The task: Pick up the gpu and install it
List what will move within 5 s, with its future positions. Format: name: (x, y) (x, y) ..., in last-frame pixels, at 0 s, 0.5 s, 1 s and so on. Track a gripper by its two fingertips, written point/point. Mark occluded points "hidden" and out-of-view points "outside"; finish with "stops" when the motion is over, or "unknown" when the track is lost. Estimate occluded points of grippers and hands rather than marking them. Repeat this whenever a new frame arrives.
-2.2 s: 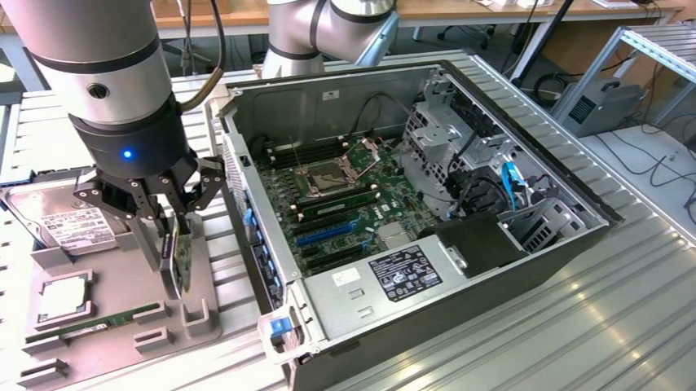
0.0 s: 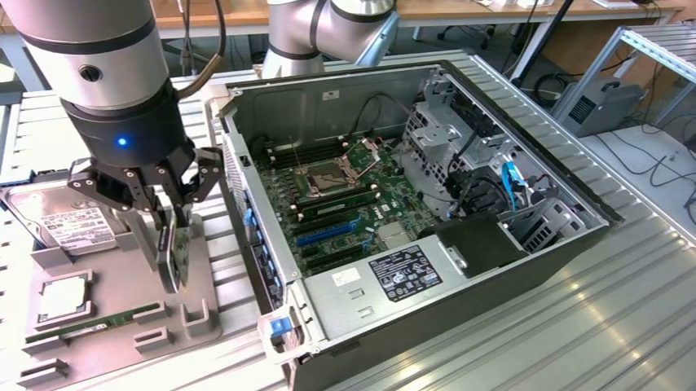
graphics card: (174, 250) (173, 249) (172, 247) (171, 244) (168, 238) (165, 232) (163, 227) stops
gripper: (182, 222)/(166, 224) (182, 219)/(165, 222) (181, 217)/(164, 220) (181, 216)/(164, 218) (178, 209)/(161, 211) (176, 201)/(158, 203) (173, 195)/(155, 197) stops

